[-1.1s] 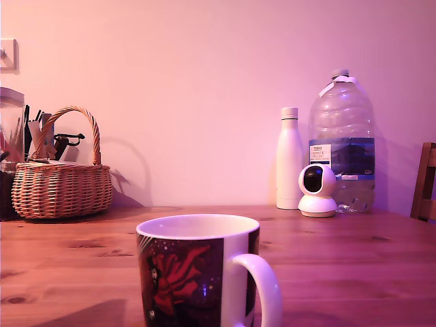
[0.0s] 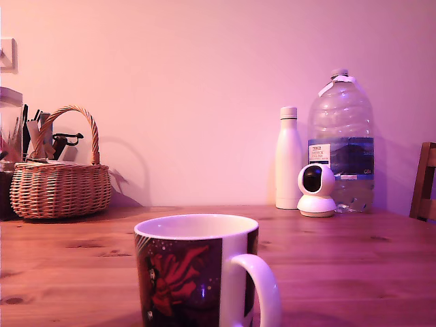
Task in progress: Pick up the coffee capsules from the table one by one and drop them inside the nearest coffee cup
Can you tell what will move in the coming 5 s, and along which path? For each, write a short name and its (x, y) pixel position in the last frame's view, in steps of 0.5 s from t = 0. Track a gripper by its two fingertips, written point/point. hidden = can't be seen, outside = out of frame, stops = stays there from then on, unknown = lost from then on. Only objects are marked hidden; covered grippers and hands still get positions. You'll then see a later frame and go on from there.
gripper: outside (24, 139)/(24, 139) (61, 160)/(69, 158) (61, 166)/(85, 166) (75, 181)/(101, 186) (93, 206)/(119, 215) (126, 216)/(151, 224) (152, 227)/(179, 230) (179, 236)/(205, 240) (190, 230)/(217, 233) (192, 243)/(213, 246)

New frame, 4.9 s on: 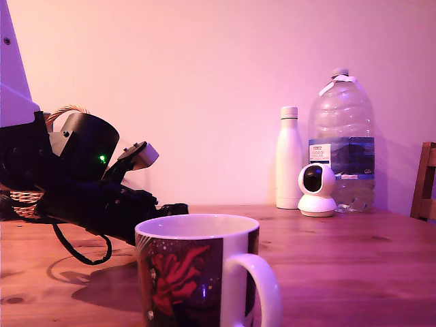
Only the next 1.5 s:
gripper: (191, 242)/(215, 245) (198, 243)/(206, 245) (200, 243)/(207, 244) (177, 219)/(184, 220)

